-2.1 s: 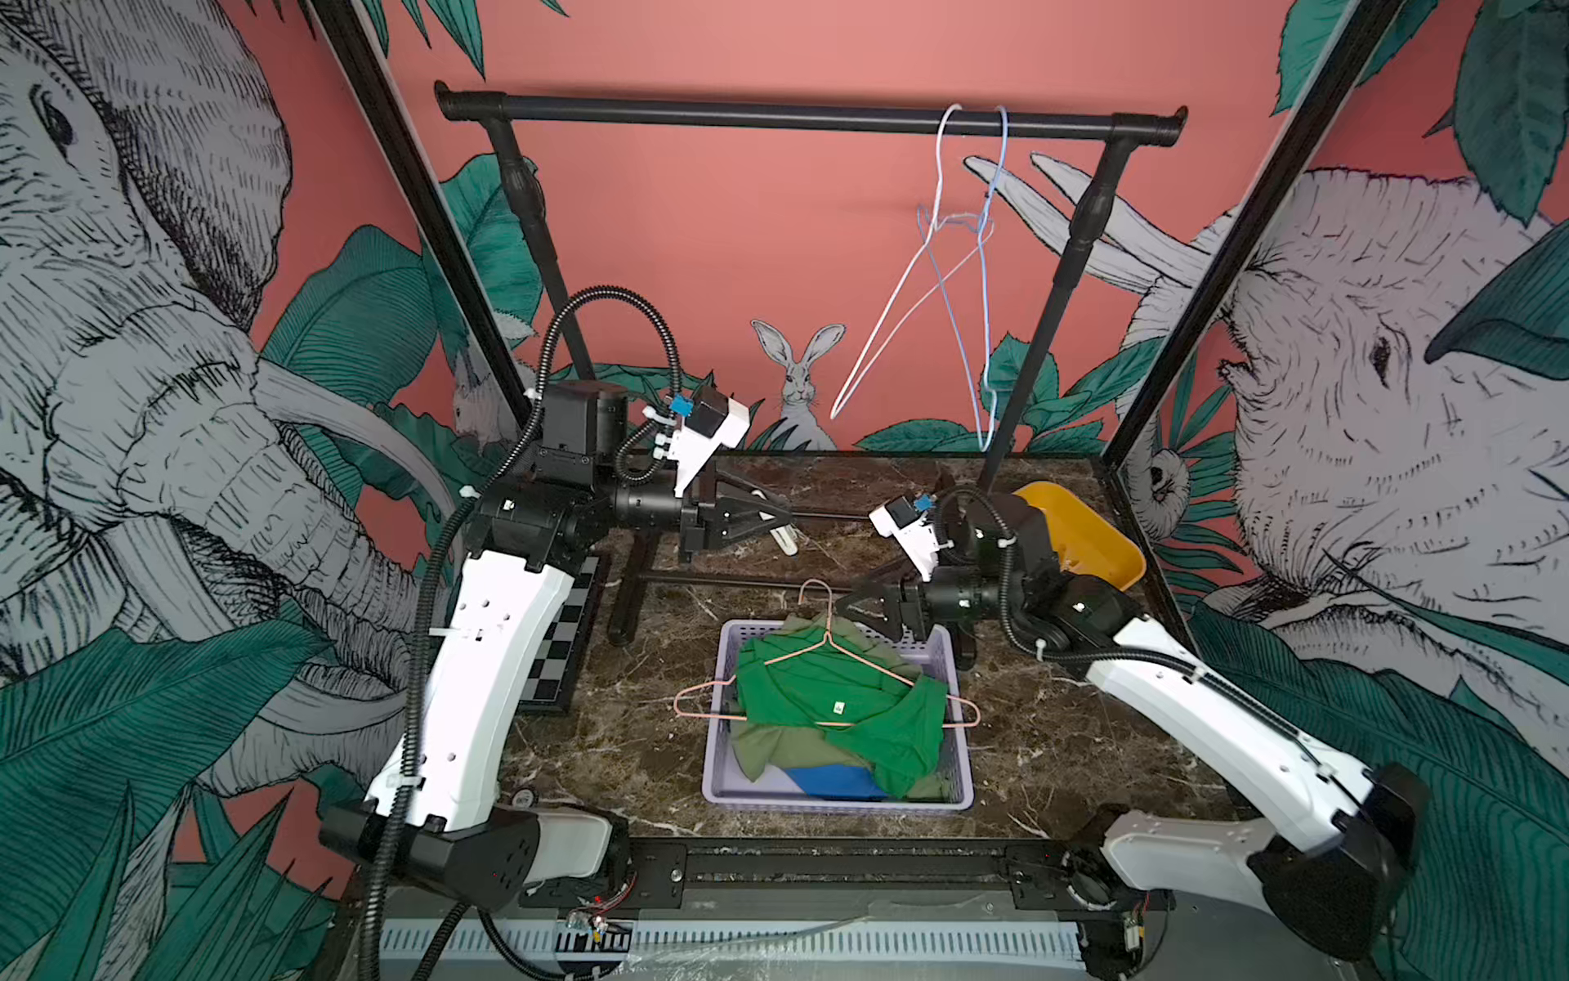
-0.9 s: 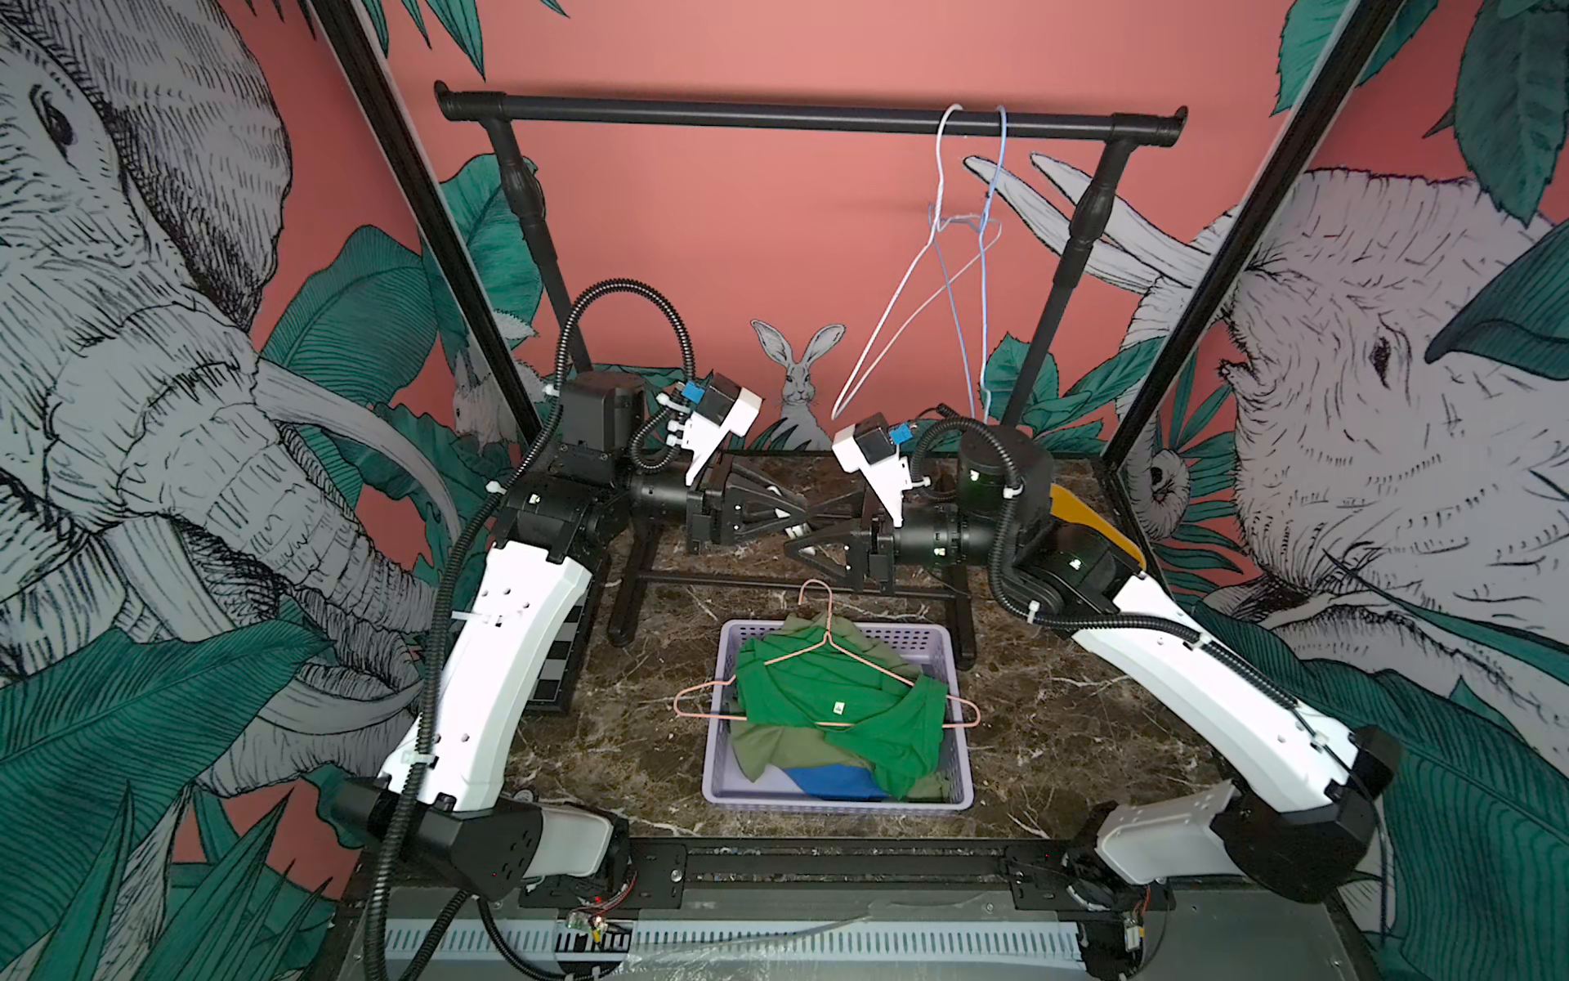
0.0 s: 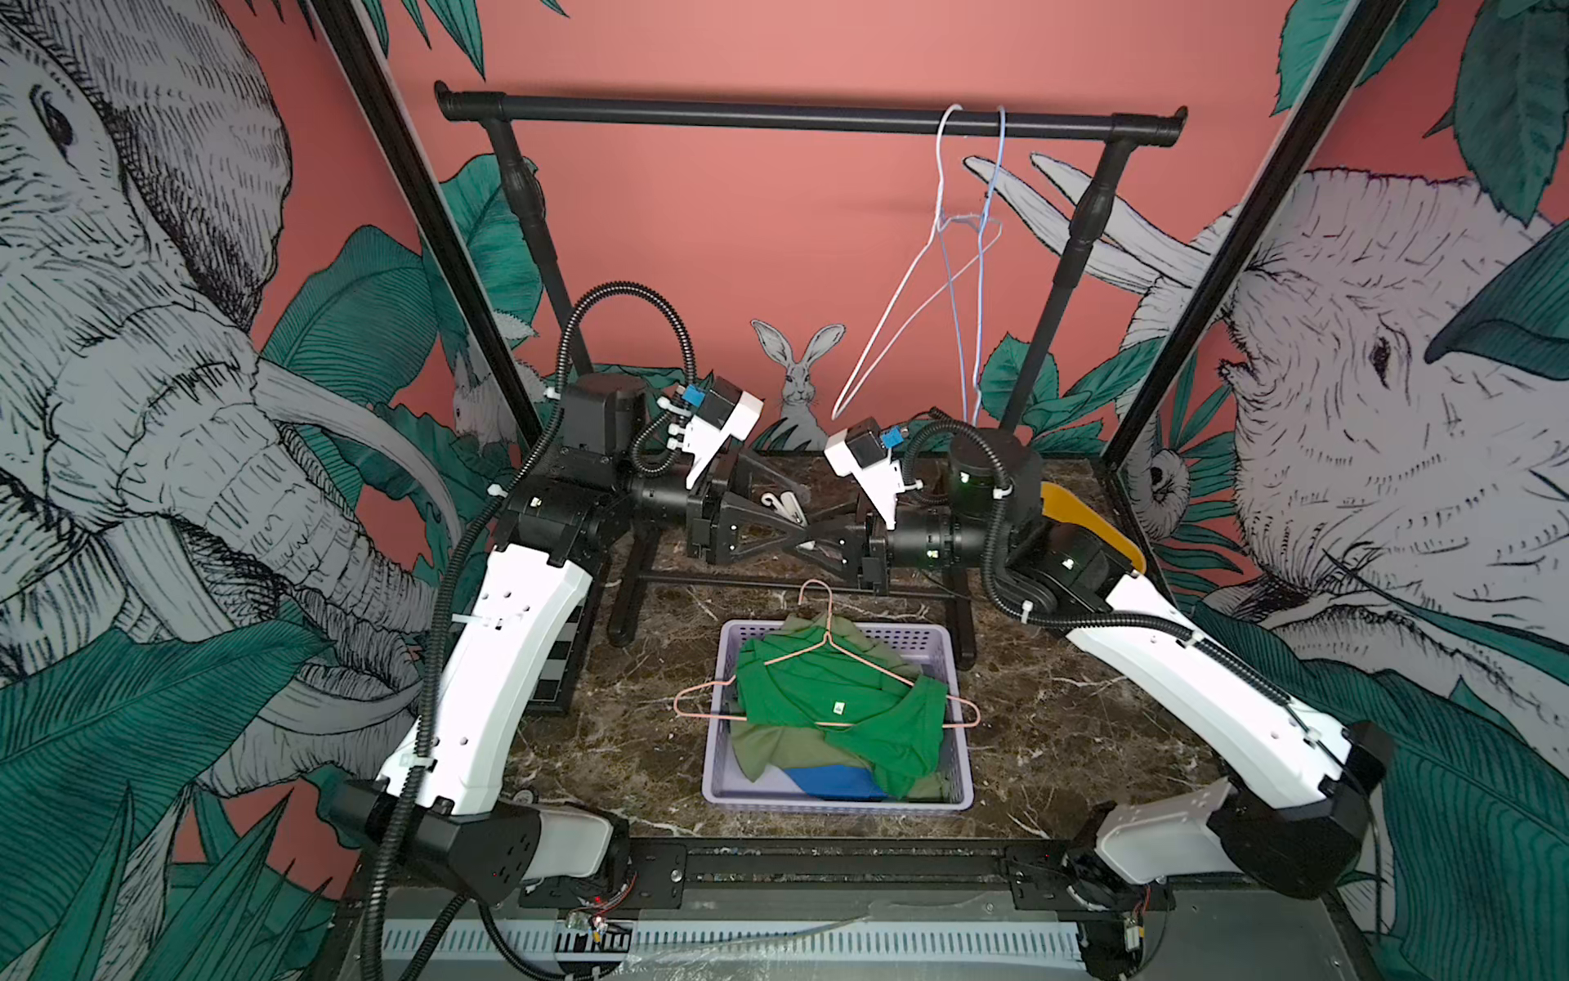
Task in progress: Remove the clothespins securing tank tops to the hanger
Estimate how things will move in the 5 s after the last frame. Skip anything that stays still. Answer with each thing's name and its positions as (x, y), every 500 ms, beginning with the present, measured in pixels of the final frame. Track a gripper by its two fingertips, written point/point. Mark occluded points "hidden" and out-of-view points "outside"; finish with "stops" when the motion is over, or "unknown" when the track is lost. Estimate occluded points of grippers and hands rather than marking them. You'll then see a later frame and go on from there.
white clothespin: (789, 513) (792, 517) (843, 542) (940, 546) hidden hidden hidden (1081, 586) hidden (1081, 586) (1081, 586)
left gripper: (807, 490)/(807, 537) (807, 473)/(802, 532) (794, 456)/(797, 522) (793, 458)/(797, 521) (789, 469)/(800, 530) (784, 493)/(800, 558) (778, 508)/(794, 575) (771, 512)/(786, 580) (765, 537)/(780, 606) (760, 544)/(777, 613) (758, 549)/(777, 618)
right gripper: (797, 530)/(797, 542) (799, 535)/(799, 547) (843, 564)/(841, 574) (938, 564)/(935, 574) (1030, 563)/(1028, 572) (1069, 560)/(1065, 571) (1074, 554)/(1068, 571) (1078, 546)/(1071, 569) (922, 581)/(922, 598) (838, 630)/(846, 650) (829, 643)/(836, 660)

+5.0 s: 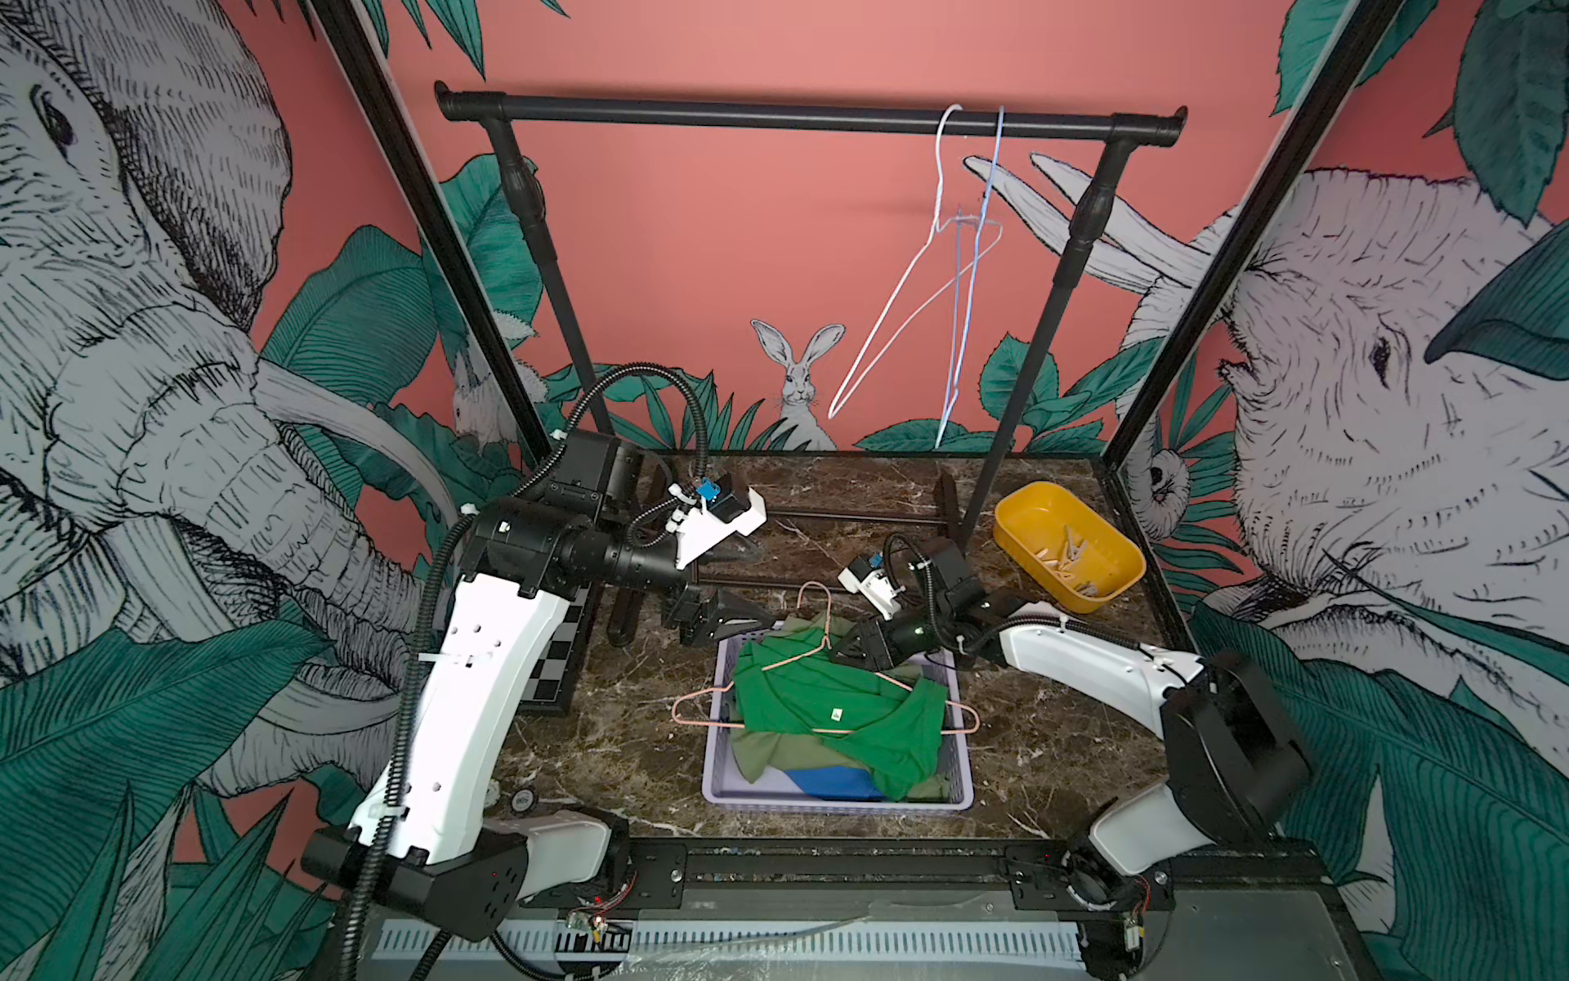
pink wire hanger: (824, 684) (822, 681) (836, 674) (860, 655) (858, 633) (849, 622) (841, 611) (864, 622) (883, 634) (887, 650) (891, 666)
green tank top: (843, 711) (840, 709) (846, 706) (856, 701) (848, 687) (835, 677) (821, 667) (824, 664) (827, 663) (830, 670) (832, 677)
left gripper: (758, 549)/(777, 618) (758, 551)/(777, 620) (758, 552)/(775, 620) (743, 540)/(758, 579) (740, 569)/(745, 603) (744, 568)/(749, 595) (748, 567)/(753, 586) (740, 558)/(744, 573) (733, 551)/(738, 561) stops
right gripper: (829, 643)/(836, 660) (827, 643)/(832, 656) (841, 635)/(846, 645) (863, 616)/(865, 628) (863, 598)/(865, 611) (852, 590)/(854, 602) (841, 581)/(843, 594) (869, 592)/(872, 604) (892, 604)/(895, 616) (892, 619)/(894, 631) (892, 634)/(893, 646)

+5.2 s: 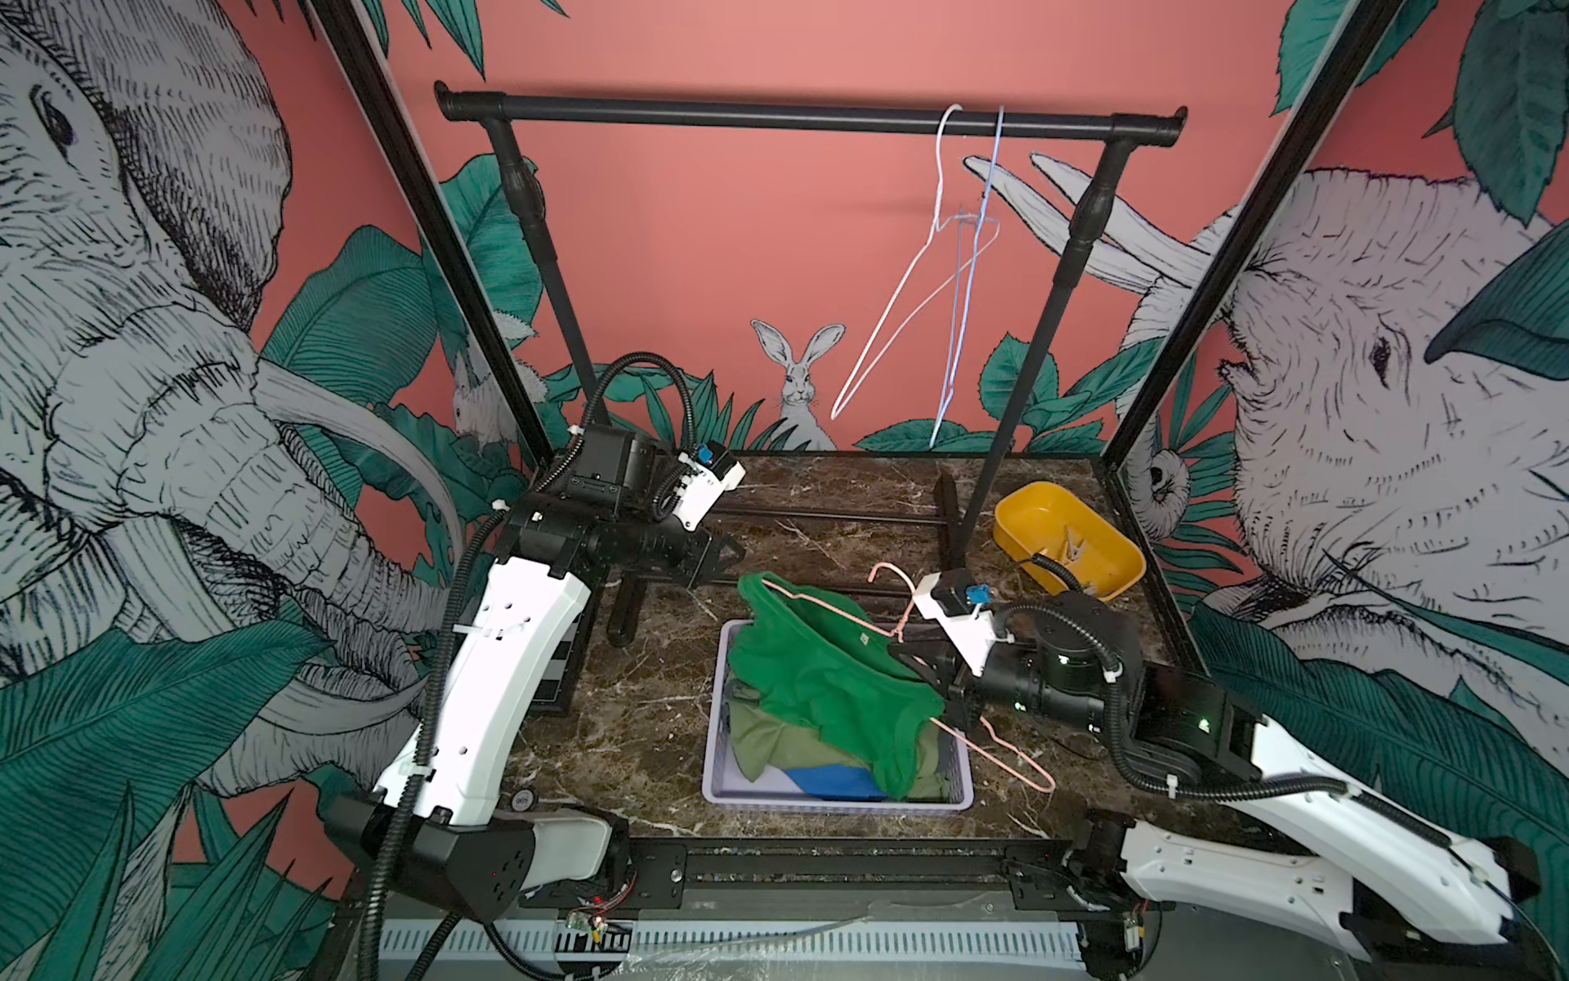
pink wire hanger: (892, 672) (895, 670) (883, 645) (900, 645) (910, 653) (916, 635) (862, 577) (789, 548) (788, 538) (806, 529) (836, 569)
left gripper: (738, 542)/(745, 557) (750, 542)/(765, 567) (753, 567)/(762, 581) (753, 564)/(758, 576) (740, 560)/(745, 570) (746, 571)/(751, 581) (752, 594)/(757, 603) (753, 628)/(758, 638) (763, 634)/(759, 664) (777, 633)/(762, 687) (760, 596)/(753, 647)
right gripper: (892, 640)/(892, 652) (895, 635)/(895, 647) (885, 616)/(885, 628) (902, 616)/(902, 628) (919, 624)/(919, 636) (928, 612)/(926, 624) (870, 557)/(866, 568) (803, 535)/(798, 544) (804, 524)/(799, 534) (823, 515)/(818, 524) (843, 550)/(839, 562)

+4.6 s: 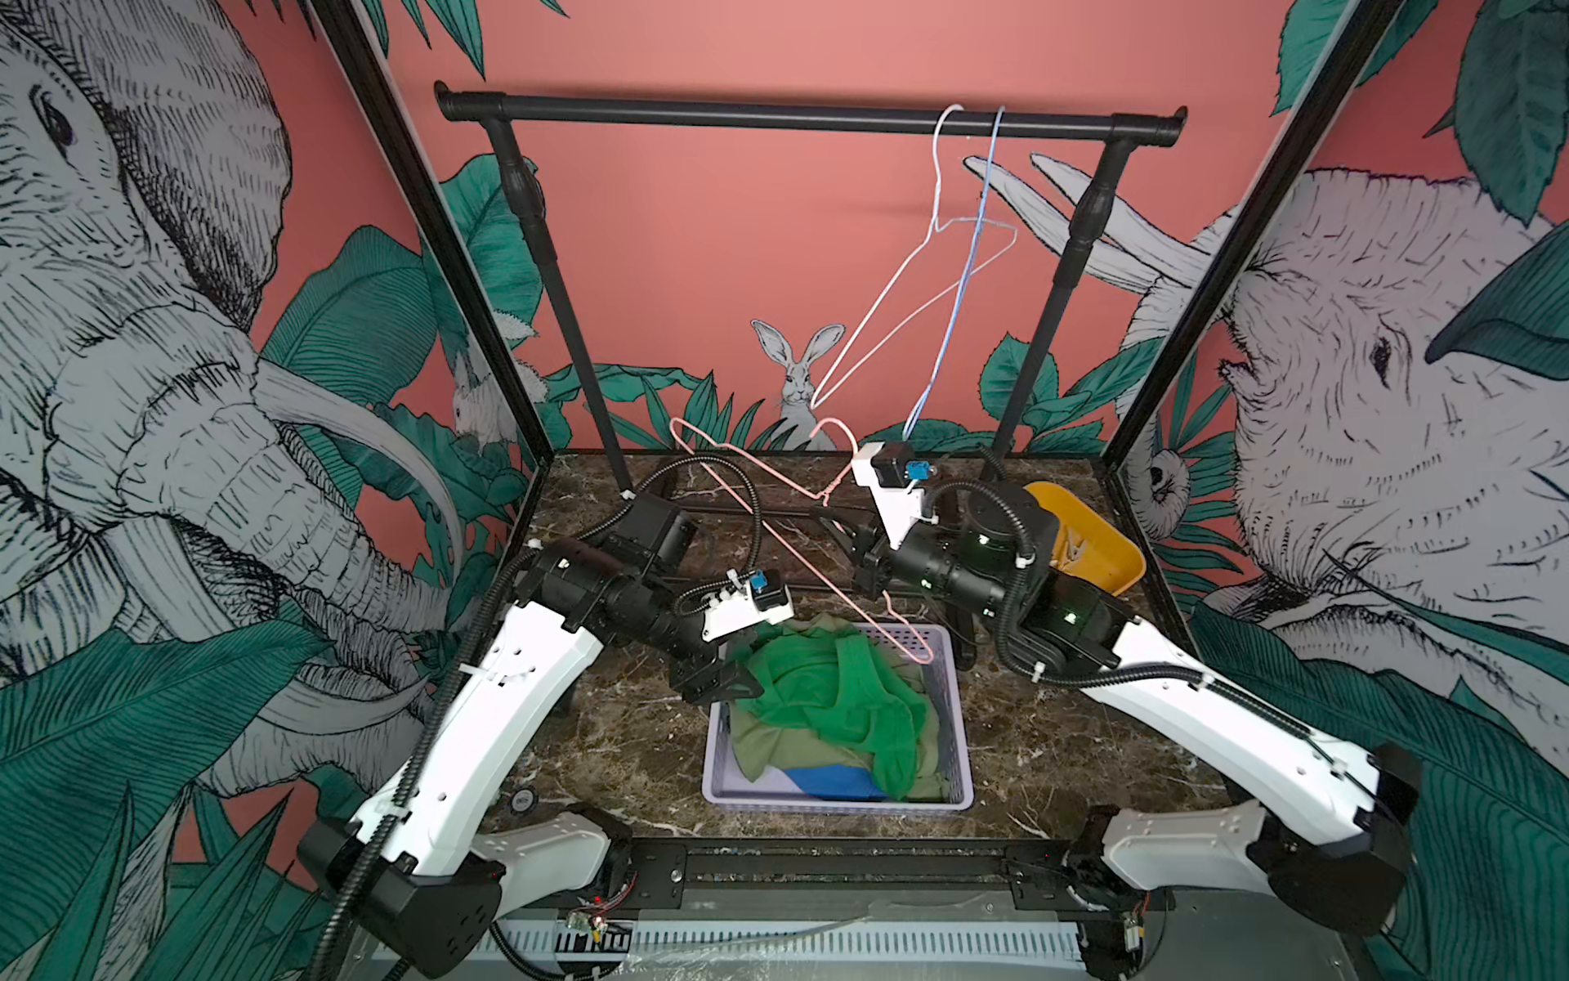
pink wire hanger: (809, 527) (842, 580) (856, 607) (858, 617) (851, 620) (840, 619) (829, 618) (834, 592) (839, 547) (817, 451) (737, 352)
left gripper: (780, 633)/(762, 692) (755, 587)/(750, 636) (750, 575)/(747, 618) (757, 585)/(749, 625) (748, 593)/(740, 628) (729, 600)/(722, 628) (710, 607)/(705, 628) (717, 576)/(712, 600) (718, 525)/(713, 557) (669, 454)/(659, 506) (667, 492)/(654, 542)
right gripper: (826, 513)/(821, 522) (847, 560)/(844, 571) (855, 586)/(852, 598) (854, 598)/(851, 611) (874, 611)/(871, 623) (908, 623)/(904, 635) (942, 635)/(937, 647) (954, 636)/(950, 650) (955, 627)/(952, 642) (920, 585)/(915, 597) (804, 504)/(798, 515)

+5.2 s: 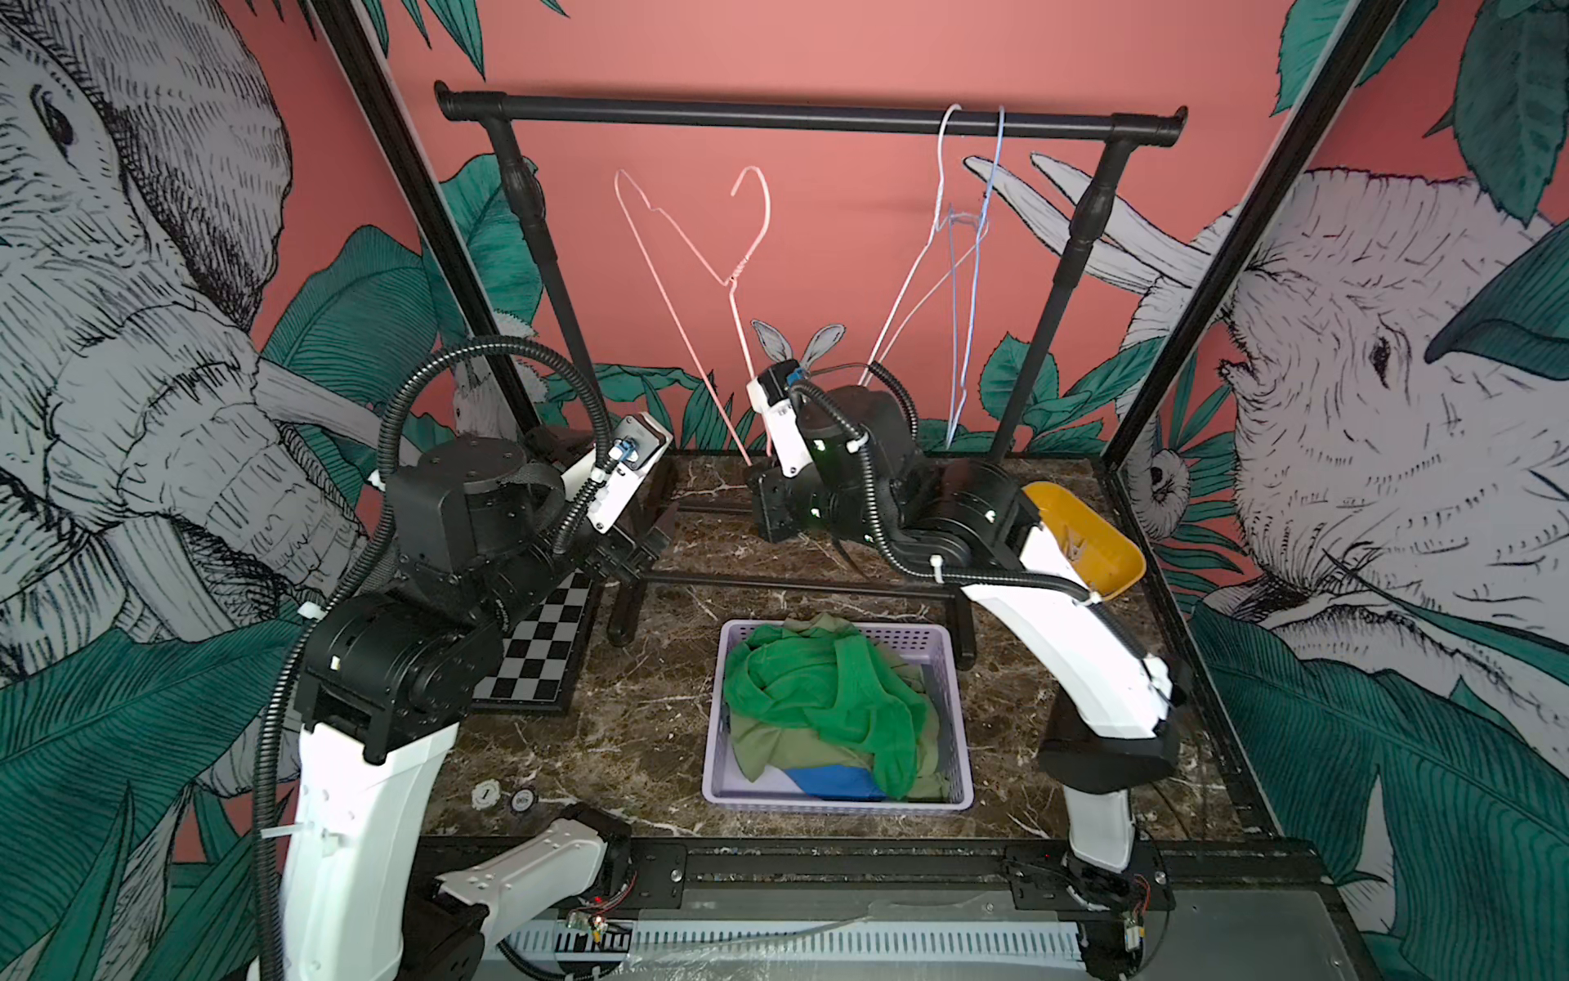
pink wire hanger: (706, 309) (709, 260) (739, 260) (770, 260) (811, 223) (833, 198) (856, 197) (841, 211) (827, 228) (850, 262) (854, 281)
left gripper: (679, 508)/(667, 559) (684, 540)/(679, 586) (705, 497)/(697, 542) (726, 454)/(716, 498) (756, 409)/(757, 457) (762, 400)/(773, 447) (762, 400)/(774, 447) (762, 400)/(772, 450) (759, 405)/(767, 456) (744, 431)/(747, 476) (723, 472)/(726, 506)
right gripper: (755, 466)/(748, 476) (728, 449)/(721, 459) (754, 427)/(745, 437) (780, 405)/(770, 414) (812, 380)/(802, 390) (825, 361)/(815, 371) (841, 351)/(831, 361) (827, 352)/(817, 362) (802, 362)/(797, 379) (795, 379)/(814, 423) (835, 431)/(865, 478)

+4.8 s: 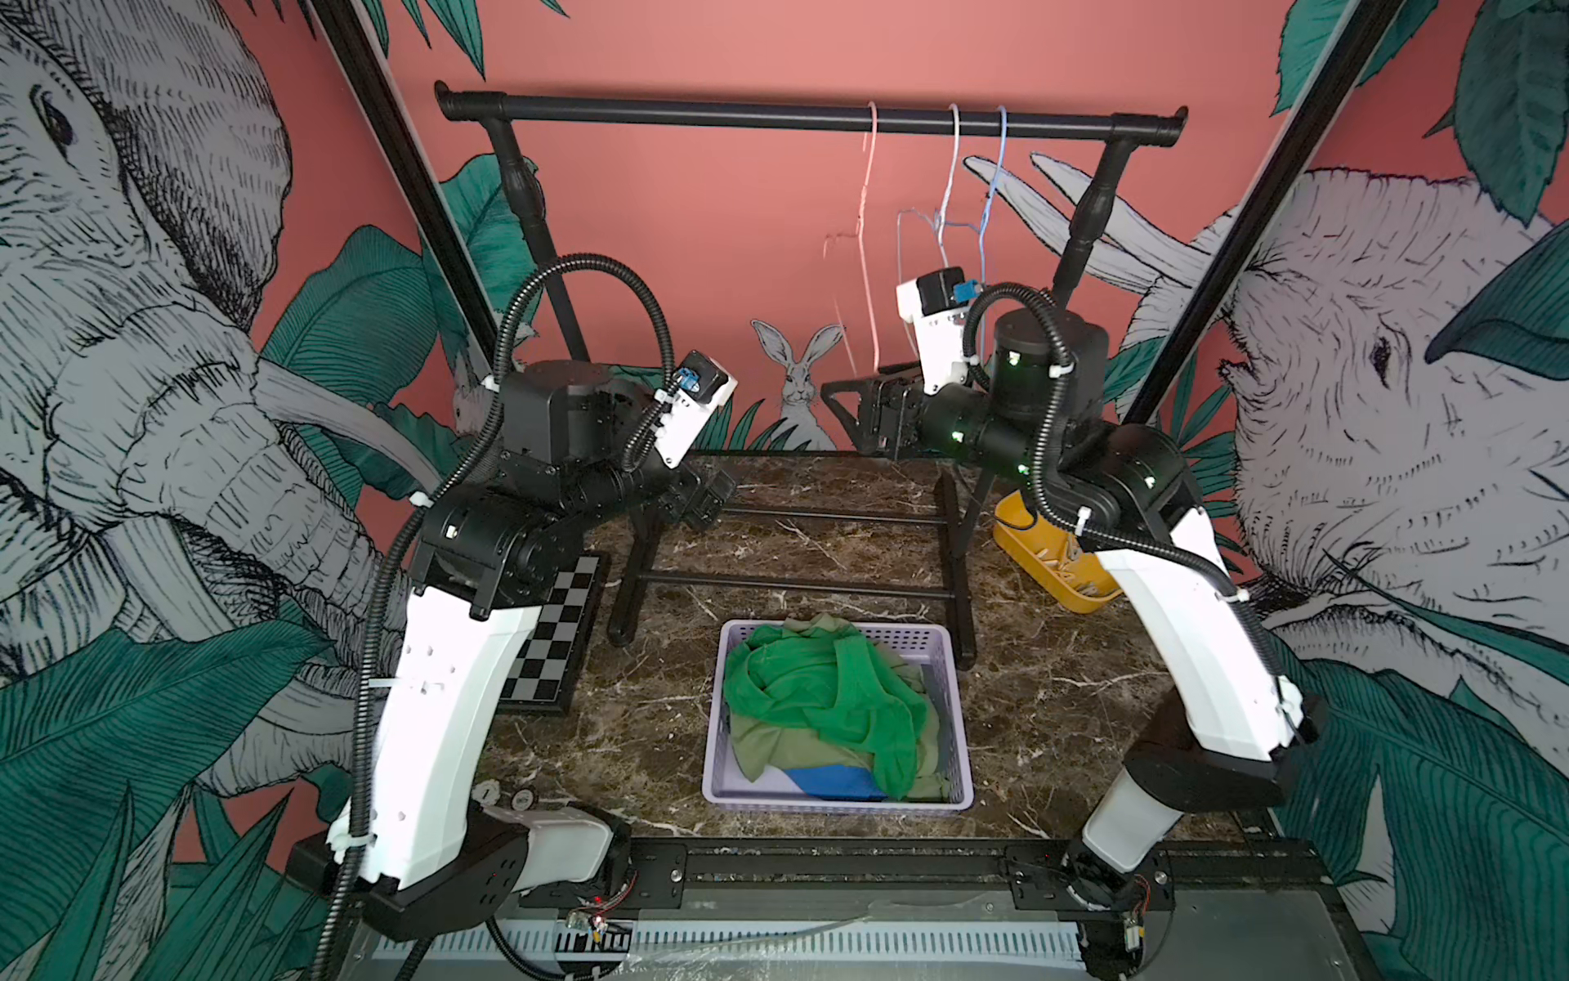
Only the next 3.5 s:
left gripper: (728, 456)/(731, 495) (716, 495)/(718, 522) (702, 534)/(704, 559) (688, 572)/(691, 596) (674, 611)/(677, 633) stops
right gripper: (819, 387)/(851, 439) (858, 495)/(887, 537) (905, 533)/(927, 569) (953, 571)/(968, 601) (1000, 608)/(1008, 633) stops

